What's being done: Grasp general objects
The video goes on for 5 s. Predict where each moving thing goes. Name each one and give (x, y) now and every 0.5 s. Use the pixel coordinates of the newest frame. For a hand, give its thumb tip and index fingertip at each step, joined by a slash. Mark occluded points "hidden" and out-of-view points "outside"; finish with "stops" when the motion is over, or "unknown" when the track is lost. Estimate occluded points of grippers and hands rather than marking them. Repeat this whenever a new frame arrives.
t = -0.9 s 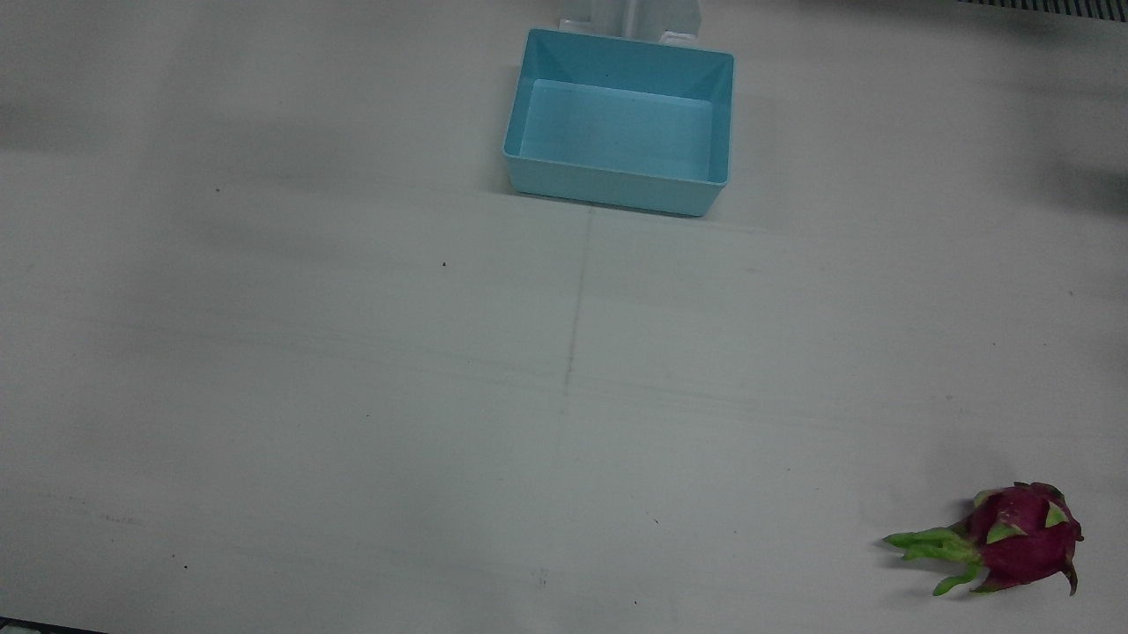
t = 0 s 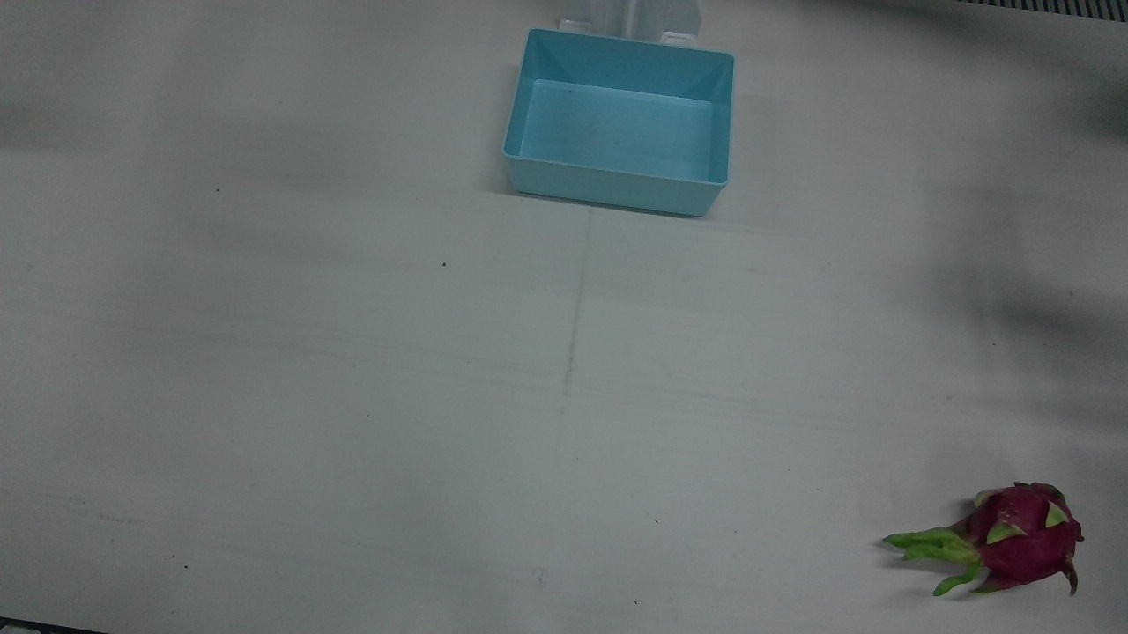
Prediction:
white five-fingered robot hand: outside outside outside (1047, 440)/(1019, 609) (1039, 441)/(1012, 605) (1029, 443)/(1001, 598) (1018, 445)/(991, 591) (1011, 443)/(989, 579) (1007, 439)/(992, 563) (992, 433)/(982, 555) (996, 429)/(979, 540)

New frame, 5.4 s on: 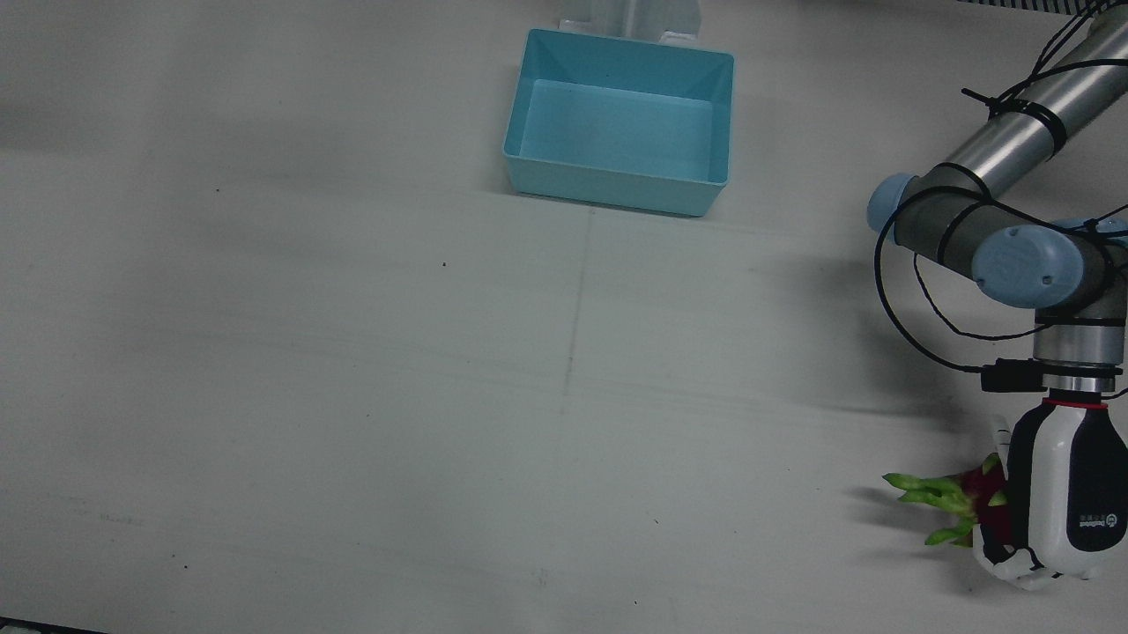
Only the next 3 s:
dragon fruit: (996, 507) (897, 404) (798, 302) (739, 240) hidden hidden (585, 99)
white five-fingered robot hand: (999, 424)/(976, 527) (913, 353)/(868, 419) (826, 282)/(760, 312) (740, 192)/(666, 198) (656, 74)/(596, 74) (600, 16)/(550, 24) (574, 20)/(528, 49)

